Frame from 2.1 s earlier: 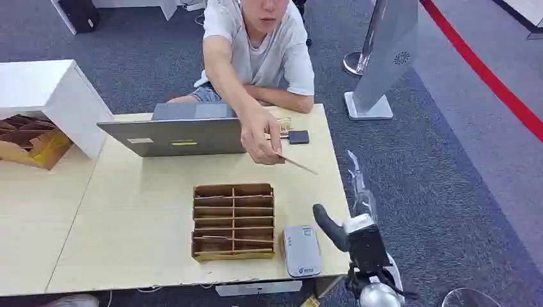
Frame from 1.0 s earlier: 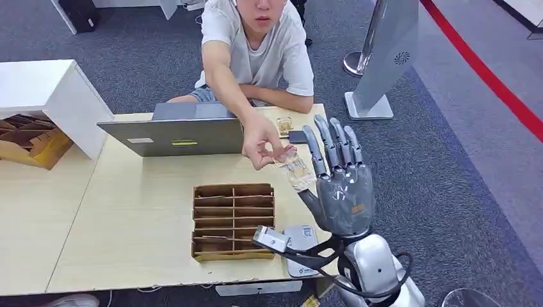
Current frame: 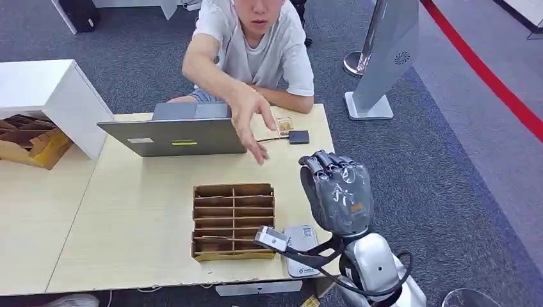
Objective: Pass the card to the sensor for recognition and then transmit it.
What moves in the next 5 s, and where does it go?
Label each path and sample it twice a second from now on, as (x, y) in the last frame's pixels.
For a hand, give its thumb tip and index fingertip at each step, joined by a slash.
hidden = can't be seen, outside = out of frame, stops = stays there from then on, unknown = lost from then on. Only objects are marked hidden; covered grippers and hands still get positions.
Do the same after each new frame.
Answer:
gold patterned card: hidden hidden (266, 212) (264, 220) (260, 234) (256, 248) (268, 247) (274, 250) (278, 250) (286, 247) (295, 242)
black smartphone: hidden hidden (203, 81) (208, 81) (217, 83) (226, 84) (247, 88) (254, 87) (256, 87) (254, 86) (251, 83)
robot hand: (304, 170)/(301, 160) (293, 187)/(292, 175) (282, 205)/(284, 191) (275, 220)/(278, 204) (270, 233)/(274, 217) (266, 247)/(270, 230) (277, 244)/(283, 228) (283, 247)/(287, 232) (285, 247)/(290, 231) (293, 245)/(298, 229) (303, 239)/(310, 224)
human hand on the left: (276, 130)/(267, 159) (246, 107)/(238, 126) (217, 85)/(209, 93) (210, 76)/(202, 82) (217, 76)/(209, 85) (224, 75)/(217, 88) (239, 78)/(243, 93) (245, 79)/(249, 93) (250, 86)/(252, 96) (248, 87)/(248, 95) (243, 82)/(245, 91)
human hand on the right: outside outside (237, 82)/(233, 92) (239, 80)/(235, 88) (244, 75)/(238, 82) (249, 70)/(241, 76) (257, 72)/(253, 80) (260, 70)/(256, 78) (261, 69)/(257, 76) (256, 66)/(251, 72) (248, 66)/(242, 69)

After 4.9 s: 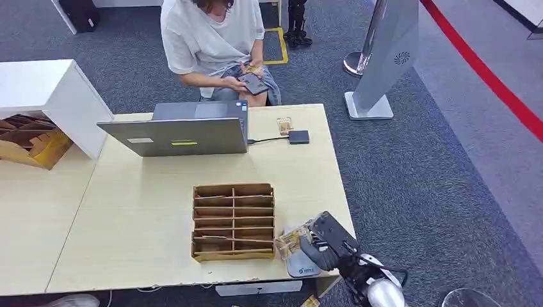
gold patterned card: (294, 242) (300, 243) (306, 240) (308, 239) (305, 240) (301, 242) (299, 243) (299, 243) (299, 242) (299, 240) (297, 234)
black smartphone: (253, 83) (244, 84) (236, 81) (243, 87) (244, 87) (230, 83) (178, 87) (145, 97) (126, 107) stops
robot hand: (302, 238)/(309, 224) (309, 240)/(315, 226) (314, 237)/(320, 225) (316, 236)/(321, 224) (311, 238)/(316, 224) (307, 240)/(313, 226) (305, 241)/(311, 226) (305, 241)/(311, 226) (305, 240)/(311, 224) (306, 238)/(311, 223) (305, 232)/(309, 216)
human hand on the left: (244, 83)/(247, 91) (239, 77)/(239, 92) (236, 80)/(236, 94) (237, 78)/(238, 96) (238, 81)/(239, 95) (221, 83)/(229, 90) (172, 80)/(187, 91) (130, 88)/(146, 102) (106, 101)/(121, 114) stops
human hand on the right: (249, 65)/(243, 69) (244, 68)/(238, 71) (241, 71)/(237, 80) (243, 72)/(237, 75) (243, 72)/(237, 75) (243, 72)/(237, 75) (243, 73)/(237, 76) (243, 75)/(236, 77) (242, 77)/(235, 78) stops

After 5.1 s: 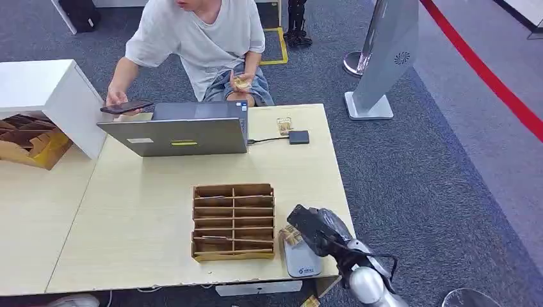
gold patterned card: (297, 232) (294, 215) (294, 196) (294, 182) (290, 164) (285, 147) (280, 129) (269, 107) (246, 73) (238, 82) (238, 83)
black smartphone: (126, 107) (128, 105) (132, 108) (136, 113) (135, 115) (135, 118) (135, 119) (136, 119) (136, 119) (136, 119) (132, 122)
robot hand: (305, 231)/(309, 215) (302, 215)/(307, 199) (304, 195)/(309, 181) (305, 181)/(309, 168) (299, 163)/(301, 150) (294, 146)/(294, 132) (289, 136)/(286, 113) (284, 151)/(278, 97) (275, 165)/(280, 104) (294, 201)/(303, 127) (333, 209)/(311, 143)
human hand on the left: (109, 103)/(120, 114) (110, 100)/(119, 114) (113, 103)/(122, 116) (120, 109)/(132, 116) (118, 112)/(129, 117) (116, 114)/(125, 119) (115, 117)/(124, 118) (116, 118)/(129, 114) (115, 117)/(128, 114) (117, 118)/(133, 114) (116, 119)/(136, 111)
human hand on the right: (239, 78)/(232, 79) (241, 78)/(233, 79) (243, 78)/(235, 79) (244, 74)/(237, 73) (258, 93)/(243, 91) (272, 112)/(249, 108) (282, 124)/(254, 119) (273, 103)/(253, 99) (248, 67)/(236, 72) (239, 76)/(229, 79) (238, 78)/(228, 80)

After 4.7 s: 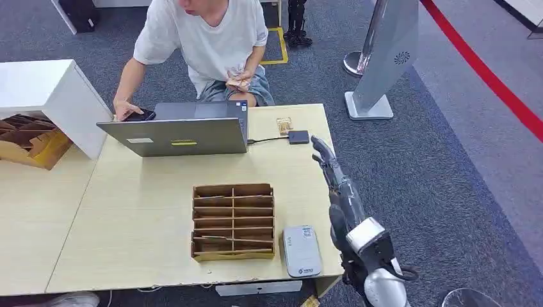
black smartphone: (136, 119) (129, 124) (127, 125) (121, 128) (118, 135) (115, 142) stops
robot hand: (333, 207)/(312, 137) (333, 210)/(310, 147) (298, 220)/(305, 150) (261, 229)/(265, 164) (249, 229)/(240, 173) (251, 227)/(233, 176) (252, 226)/(234, 176) (252, 221)/(236, 178) (252, 216)/(238, 180) (254, 213)/(242, 182) (257, 210)/(248, 184)
human hand on the left: (119, 119)/(142, 112) (115, 119)/(132, 111) (115, 119)/(126, 114) (108, 121)/(118, 116) (104, 129)/(121, 123) (157, 95)/(163, 101) (213, 76)/(216, 91) (220, 82)/(224, 97) (213, 84)/(215, 99) (207, 88)/(209, 100) (197, 91)/(200, 100)
human hand on the right: (238, 78)/(228, 81) (238, 77)/(228, 80) (238, 77)/(227, 80) (237, 77)/(227, 80) (237, 76)/(227, 80) (236, 76)/(225, 80) (232, 77)/(227, 85) (221, 81)/(221, 92) (213, 84)/(215, 96) stops

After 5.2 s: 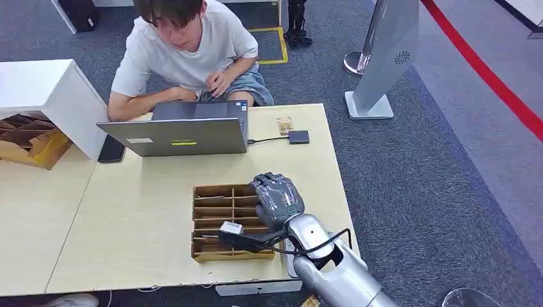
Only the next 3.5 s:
gold patterned card: (253, 198) (254, 198) (256, 197) (252, 189) (247, 165) (243, 150) (247, 135) (261, 121)
robot hand: (258, 209)/(250, 185) (258, 203)/(253, 189) (258, 200)/(254, 190) (254, 193)/(249, 183) (249, 171)/(246, 164) (250, 160)/(246, 152) (253, 143)/(249, 134) (258, 137)/(255, 124)
human hand on the right: (209, 82)/(211, 93) (212, 91)/(217, 100) (210, 96)/(217, 108) (210, 96)/(215, 108) (220, 84)/(227, 92) (242, 70)/(232, 100) (242, 106)/(221, 137) (266, 113)/(249, 124)

